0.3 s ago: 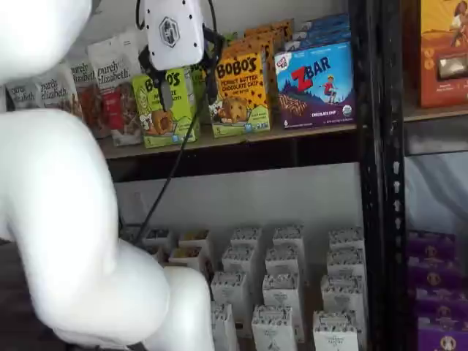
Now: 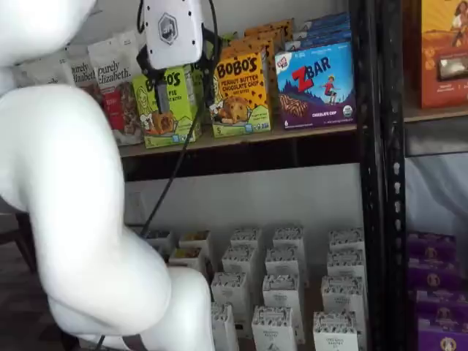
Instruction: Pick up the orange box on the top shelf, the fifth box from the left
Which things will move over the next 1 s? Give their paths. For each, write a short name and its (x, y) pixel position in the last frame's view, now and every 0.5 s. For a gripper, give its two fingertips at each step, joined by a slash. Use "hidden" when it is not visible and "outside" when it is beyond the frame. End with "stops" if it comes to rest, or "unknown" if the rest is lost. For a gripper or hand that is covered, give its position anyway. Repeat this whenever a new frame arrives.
gripper: (167, 109)/(209, 103) (170, 106)/(211, 102) (186, 96)/(225, 88)

